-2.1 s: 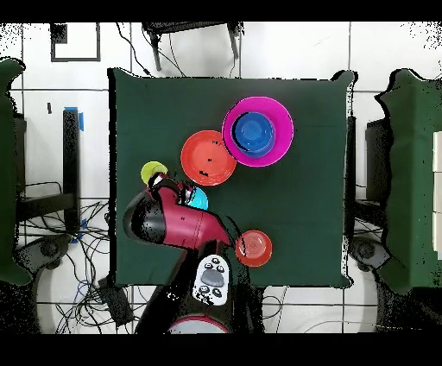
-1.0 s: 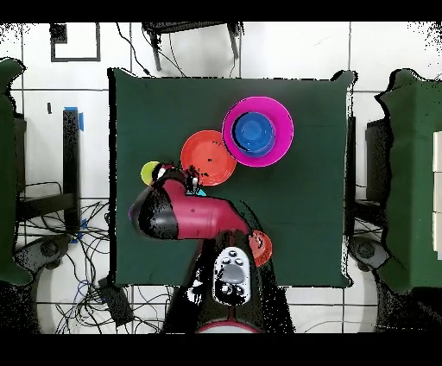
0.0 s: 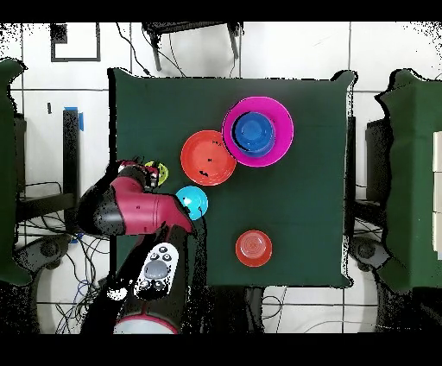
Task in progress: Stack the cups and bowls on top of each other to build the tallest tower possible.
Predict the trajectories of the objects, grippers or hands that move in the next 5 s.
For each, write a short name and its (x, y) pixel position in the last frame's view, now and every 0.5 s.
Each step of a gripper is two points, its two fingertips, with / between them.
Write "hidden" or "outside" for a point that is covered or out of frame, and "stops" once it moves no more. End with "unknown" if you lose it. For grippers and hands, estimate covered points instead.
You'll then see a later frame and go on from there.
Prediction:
lime green cup: (155, 174) (155, 174) (155, 174) (155, 174) (155, 174) (155, 174) (155, 174) (155, 174) (154, 173) (151, 167) (149, 160)
gripper: (142, 156)/(156, 160) (152, 162)/(165, 165) (151, 166)/(164, 169) (152, 165)/(164, 169) (154, 164)/(167, 168) (155, 164)/(168, 168) (158, 163)/(171, 167) (161, 166)/(174, 170) (160, 170)/(172, 173) (164, 162)/(164, 162) (163, 158)/(163, 158)

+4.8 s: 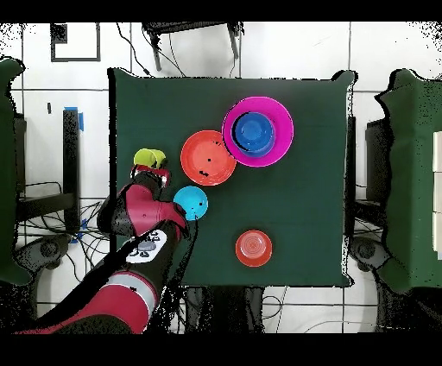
lime green cup: (149, 160) (149, 160) (139, 153) (130, 148) (127, 144) (139, 134) (131, 137) (128, 120) (170, 95) (199, 94) (203, 99)
gripper: (163, 158)/(163, 158) (164, 158)/(164, 158) (157, 152)/(157, 152) (147, 148)/(147, 148) (147, 143)/(147, 143) (160, 136)/(160, 136) (154, 140)/(154, 140) (156, 123)/(156, 123) (192, 101)/(192, 101) (223, 99)/(223, 99) (224, 104)/(224, 104)

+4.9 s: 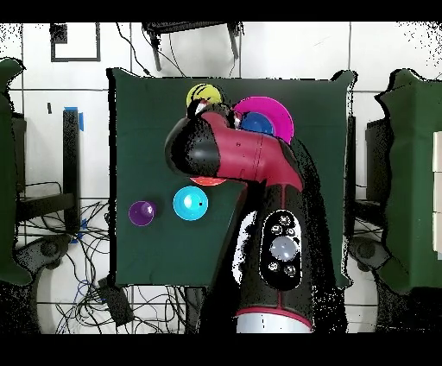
lime green cup: (204, 99) (194, 99) (190, 95) (196, 88) (204, 83) (203, 81) (204, 81) (212, 85) (217, 89) (219, 94) (222, 96)
gripper: (224, 104)/(224, 104) (214, 105)/(214, 105) (211, 99)/(211, 99) (219, 89)/(219, 89) (226, 86)/(226, 86) (223, 83)/(223, 83) (225, 84)/(225, 84) (234, 87)/(234, 87) (236, 91)/(236, 91) (238, 96)/(238, 96) (242, 97)/(242, 97)

